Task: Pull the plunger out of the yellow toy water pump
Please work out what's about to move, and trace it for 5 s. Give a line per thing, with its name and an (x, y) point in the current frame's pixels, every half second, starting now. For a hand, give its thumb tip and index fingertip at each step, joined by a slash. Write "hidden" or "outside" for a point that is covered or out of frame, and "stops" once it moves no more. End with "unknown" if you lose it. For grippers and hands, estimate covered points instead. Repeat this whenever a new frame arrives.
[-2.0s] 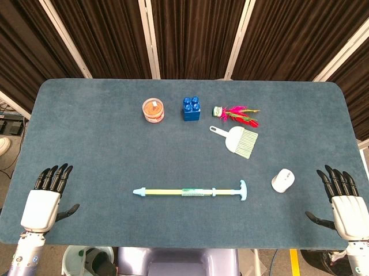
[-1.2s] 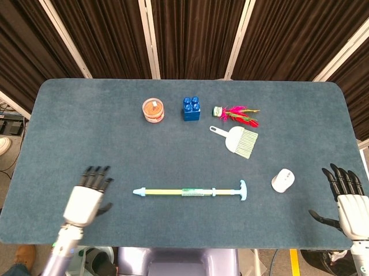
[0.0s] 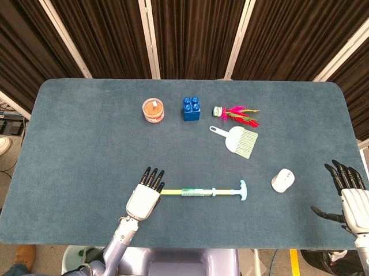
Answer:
yellow toy water pump: (190, 191) (190, 192) (191, 191) (193, 188) (195, 191) (197, 198) (195, 200) (193, 199) stops
left robot hand: (160, 199)/(164, 183) (160, 199)/(163, 185) (161, 199)/(164, 185) (165, 200)/(167, 186) (167, 202)/(169, 189) (169, 208)/(171, 194) (167, 210)/(168, 196) (164, 210)/(164, 196) (164, 210)/(164, 196) (162, 209)/(162, 195) (161, 208)/(161, 194)
right robot hand: (311, 207)/(325, 164) (313, 205)/(327, 163) (306, 208)/(313, 174) (274, 216)/(275, 190) (244, 215)/(242, 192) (229, 209)/(225, 187) (224, 202)/(220, 183) (229, 199)/(225, 183) (232, 197)/(228, 183) (233, 195)/(231, 184) (240, 193)/(241, 182)

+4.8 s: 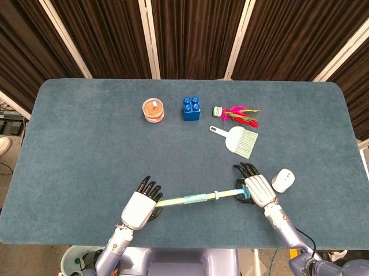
yellow toy water pump: (191, 200) (194, 197) (197, 195) (200, 193) (202, 193) (203, 194) (202, 194) (203, 197) (204, 197) (203, 185) (199, 174)
left robot hand: (162, 208)/(162, 194) (159, 208)/(159, 194) (157, 209)/(156, 195) (155, 211)/(153, 197) (151, 214)/(149, 200) (146, 219)/(144, 205) (142, 223)/(140, 208) (141, 230)/(138, 215) (141, 228)/(139, 215) (132, 211)/(134, 191) (122, 201)/(124, 175)
right robot hand: (236, 195)/(236, 185) (245, 190)/(245, 179) (252, 184)/(253, 174) (260, 180)/(261, 170) (268, 177)/(270, 166) (272, 173)/(274, 162) (275, 171)/(277, 159) (279, 169)/(281, 157) (279, 169)/(281, 156) (278, 169)/(281, 141) (280, 170)/(283, 135)

